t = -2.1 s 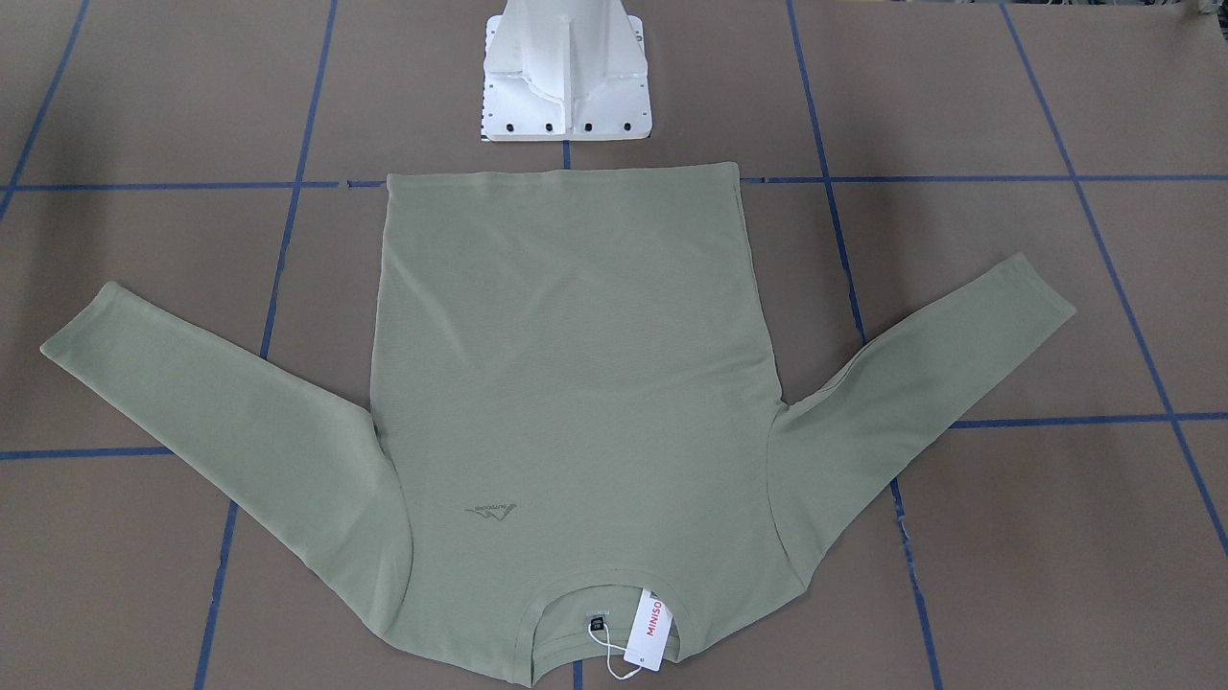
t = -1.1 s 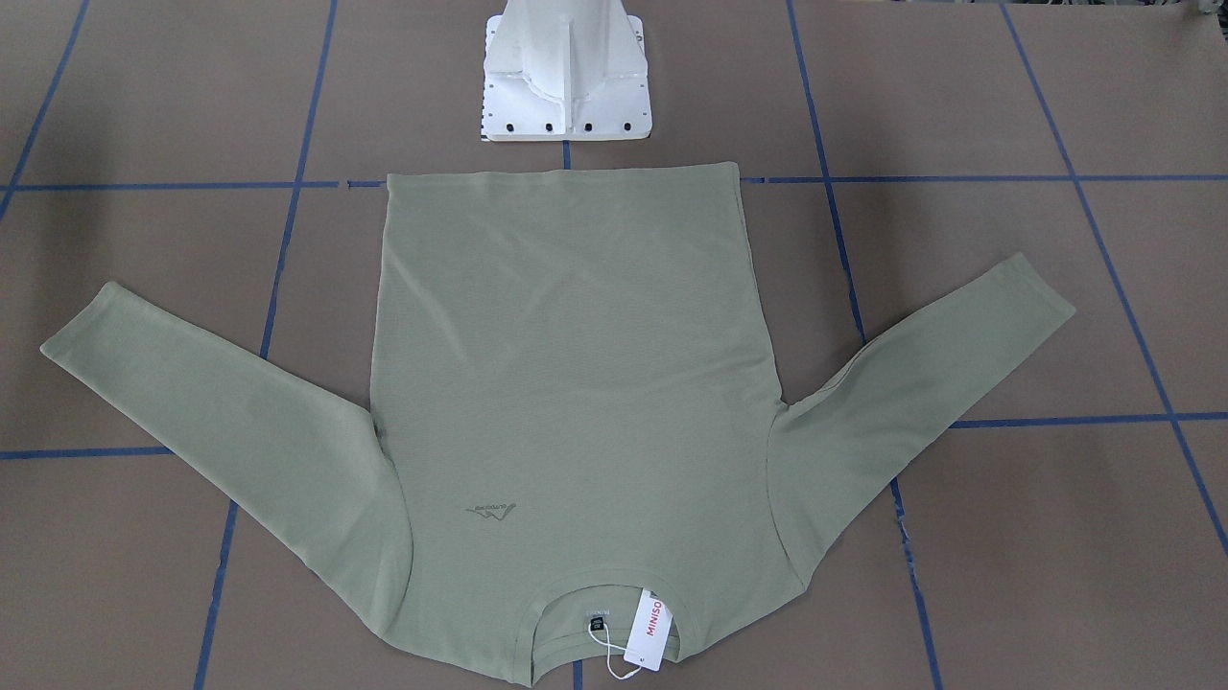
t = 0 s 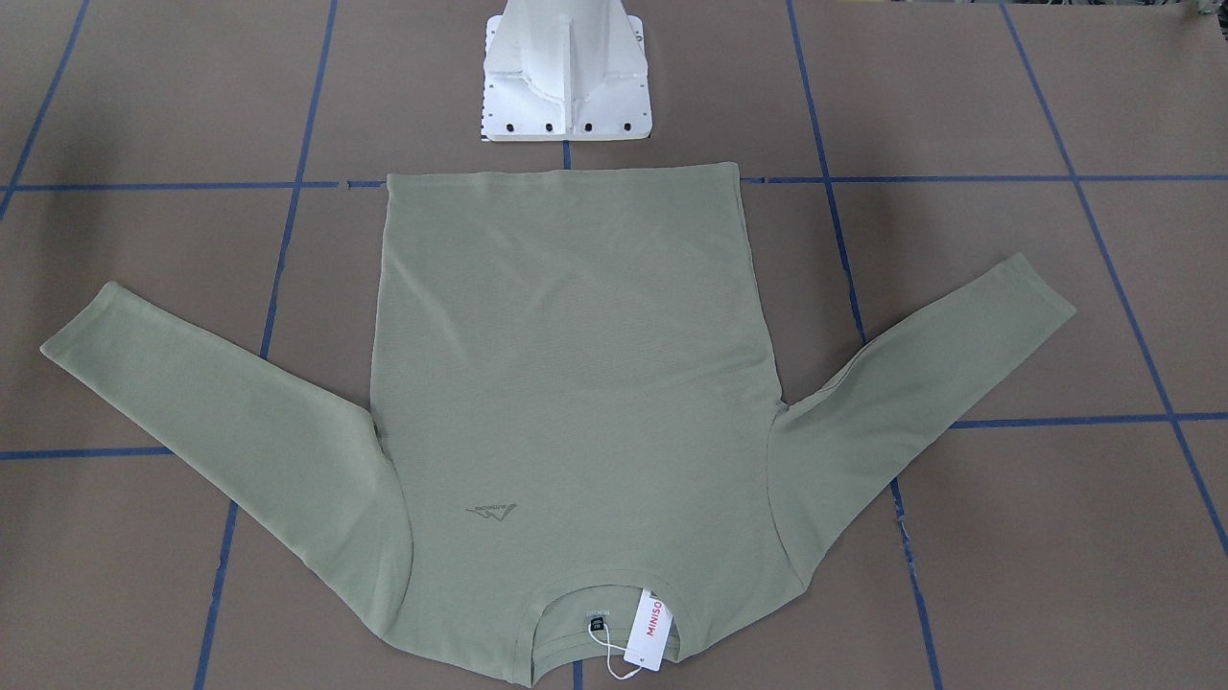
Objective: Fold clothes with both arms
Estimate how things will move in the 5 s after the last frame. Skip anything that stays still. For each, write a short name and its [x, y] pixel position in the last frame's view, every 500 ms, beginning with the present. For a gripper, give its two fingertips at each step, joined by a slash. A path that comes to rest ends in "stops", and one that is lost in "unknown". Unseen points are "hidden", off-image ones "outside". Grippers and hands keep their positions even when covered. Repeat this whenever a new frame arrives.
green long-sleeve shirt: [562, 420] [562, 420] [562, 420] [562, 420] [562, 420] [562, 420] [562, 420] [562, 420] [567, 421] [580, 423] [600, 423]
robot's right gripper: outside [29, 302]/outside [67, 348]/[16, 355] [88, 344]/[38, 350] [91, 341]/[42, 347] [87, 341]/[39, 347] [84, 345]/[44, 350] [76, 347]/[74, 348] [85, 321]/[83, 322] [187, 324]/[184, 324] [398, 336]/[396, 336]

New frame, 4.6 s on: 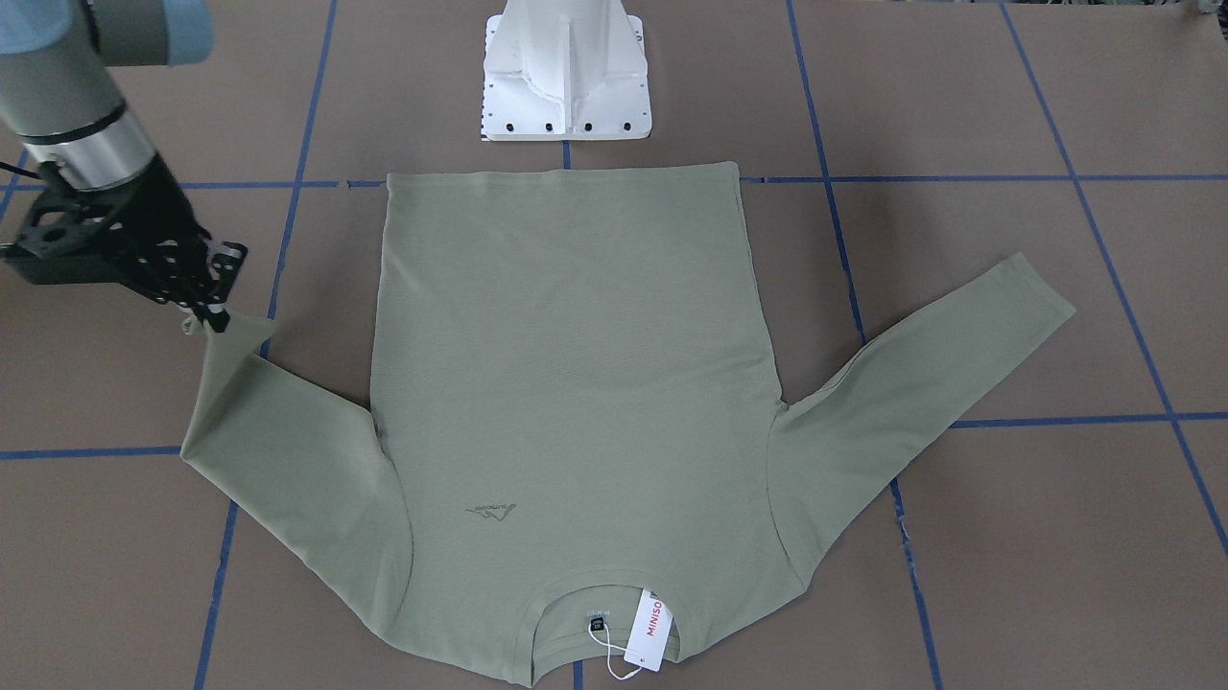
green long-sleeve shirt: [583, 424] [607, 422] [619, 421] stops
robot's left gripper: outside outside outside outside outside outside outside outside/[1154, 238] [1150, 262]/[1077, 236] [1074, 266]/[1010, 241] [1051, 271]/[996, 248]
robot's right gripper: [243, 329]/[240, 329] [465, 344]/[463, 344] [686, 367]/[684, 366] [774, 359]/[772, 359] [796, 366]/[780, 365] [839, 369]/[758, 363] [695, 397]/[596, 390] [336, 411]/[229, 423] [60, 355]/outside [5, 304]/outside [3, 301]/outside

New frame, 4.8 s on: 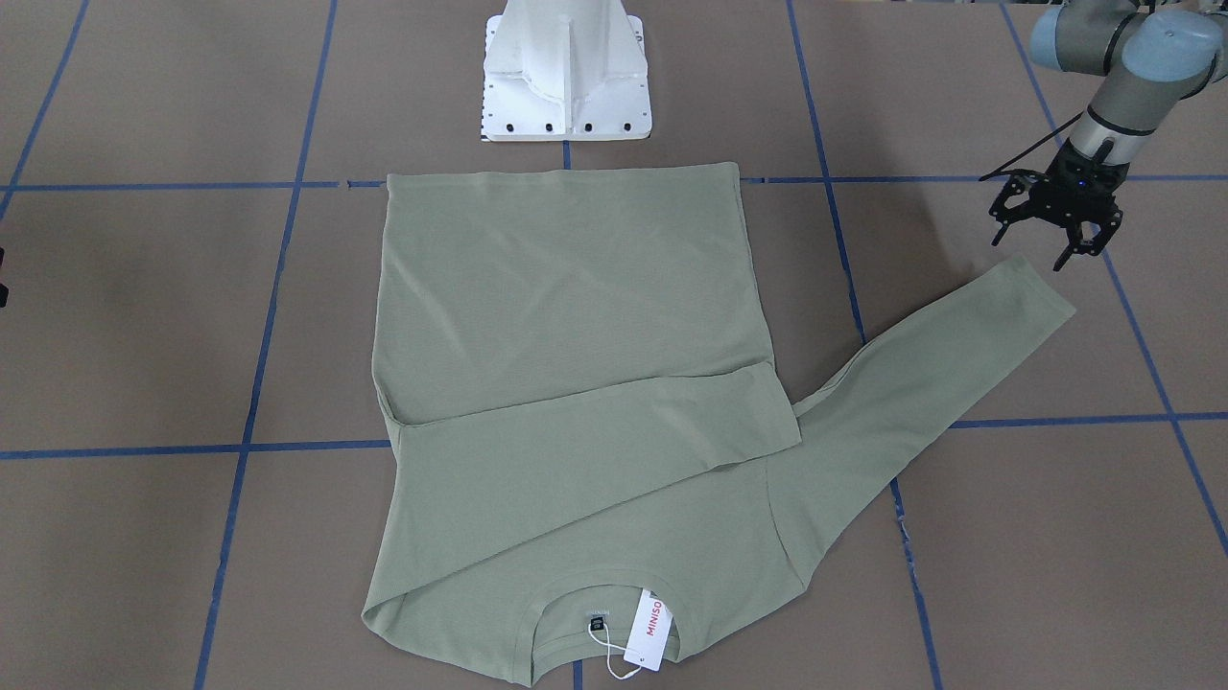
green long-sleeve shirt: [627, 418] [627, 418] [627, 418] [622, 419] [610, 421] [597, 423] [592, 424] [586, 424] stops
robot's left gripper: [1057, 269]/[998, 245] [1039, 271]/[998, 253] [1020, 268]/[1016, 266] [1007, 278]/[1005, 278] [970, 366]/[968, 365] [812, 418]/[810, 418] [554, 421]/[551, 420] [452, 387]/[449, 387] [428, 365]/[406, 355] [496, 379]/[426, 343] [707, 411]/[632, 375]
robot's right gripper: [2, 301]/outside [3, 301]/outside [2, 301]/outside outside outside outside outside outside outside [21, 319]/outside [263, 385]/[172, 403]

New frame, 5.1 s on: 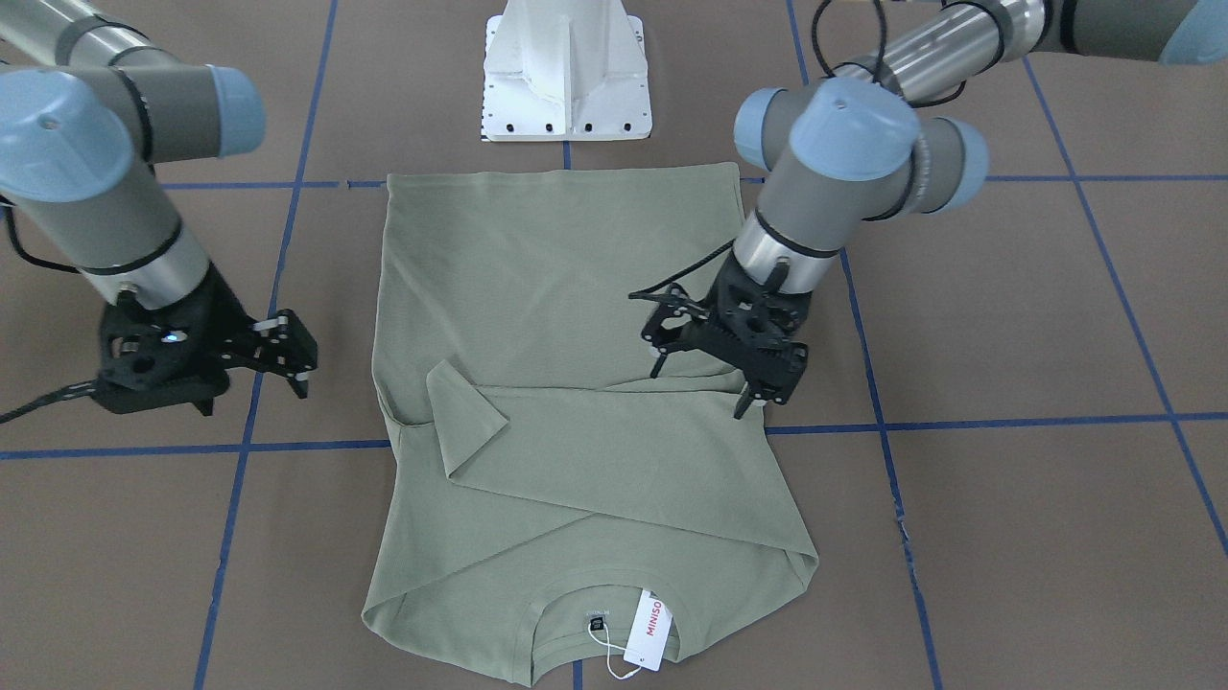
robot's left gripper: [731, 412]/[656, 375] [867, 413]/[793, 367] [880, 411]/[806, 366] [884, 410]/[810, 366] [884, 409]/[811, 365] [884, 409]/[810, 365] [882, 407]/[808, 364] [880, 404]/[806, 361] [878, 401]/[804, 359] [869, 350]/[795, 317] [794, 252]/[730, 234]
robot's right gripper: [292, 391]/[203, 407] [482, 413]/[413, 419] [529, 420]/[482, 422] [525, 421]/[486, 423] [516, 423]/[483, 425] [499, 425]/[498, 425] [460, 444]/[460, 444] [372, 462]/[372, 462] [364, 466]/[354, 468] [443, 412]/[377, 418] [444, 276]/[379, 276]

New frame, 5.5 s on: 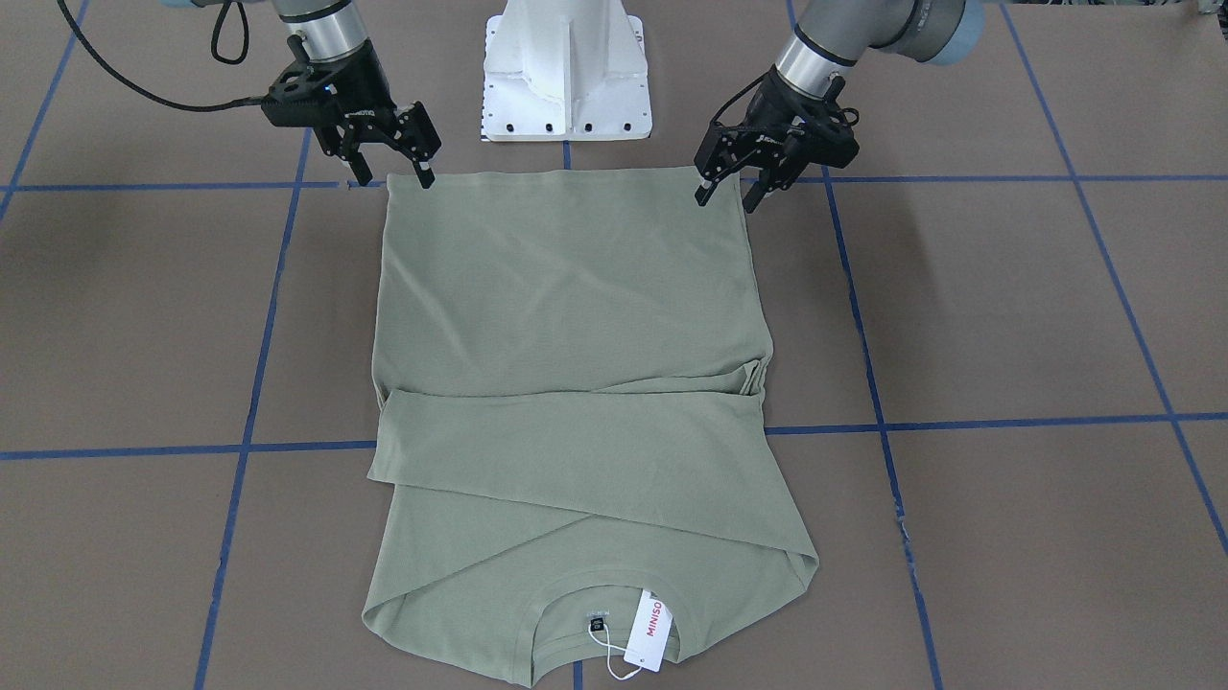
robot's left gripper: [736, 201]/[697, 197] [745, 179]/[710, 179] [753, 178]/[719, 179] [748, 175]/[714, 175] [734, 174]/[708, 174] [716, 173]/[714, 173] [703, 156]/[701, 155] [698, 147]/[696, 147] stops

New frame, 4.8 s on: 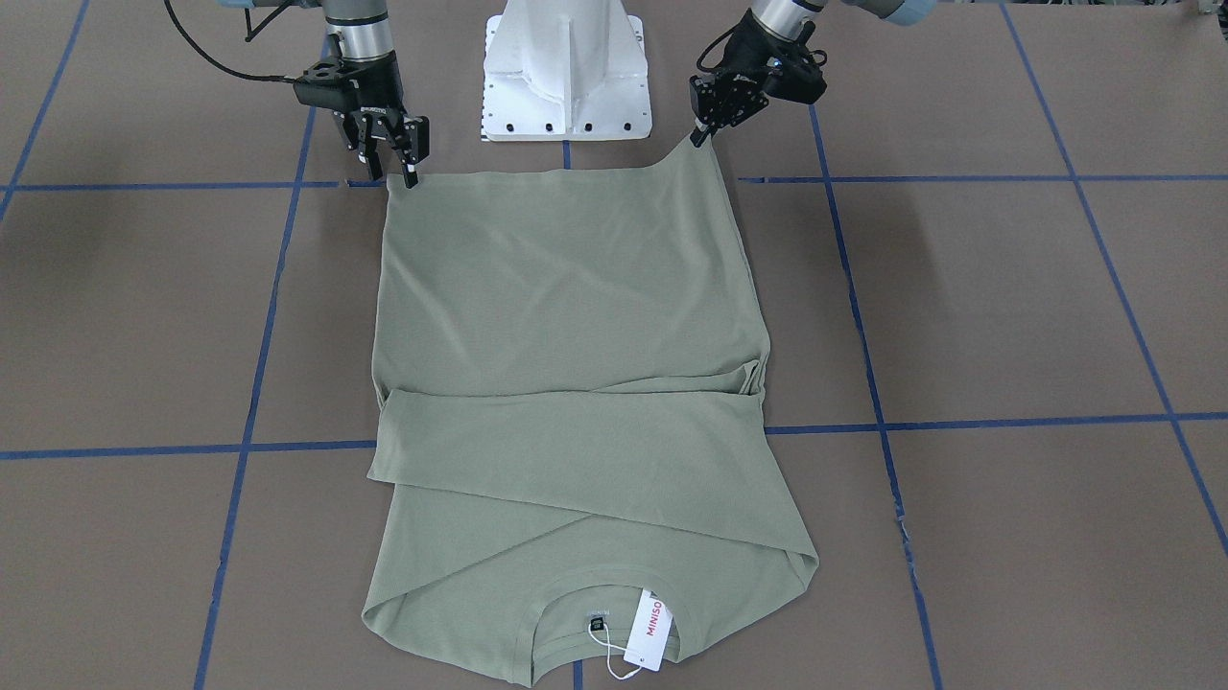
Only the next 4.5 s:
green long-sleeve shirt: [581, 422] [580, 421] [580, 417] [581, 323] [584, 327] [587, 367] [590, 383] [593, 400] stops
robot's left gripper: [698, 147]/[696, 146] [697, 146]/[695, 146] [695, 130]/[693, 130] [711, 10]/[708, 9] [692, 103]/[689, 102] [765, 254]/[762, 254] [793, 360]/[790, 360] [807, 434]/[804, 435] [811, 442]/[808, 442] [823, 429]/[789, 429]
robot's right gripper: [416, 190]/[384, 184] [413, 191]/[397, 188] [400, 186]/[398, 185] [368, 84]/[365, 84] [408, 134]/[405, 134] [394, 279]/[391, 278] [384, 400]/[381, 399] [394, 478]/[391, 478] [399, 500]/[396, 499] [409, 506]/[386, 500]

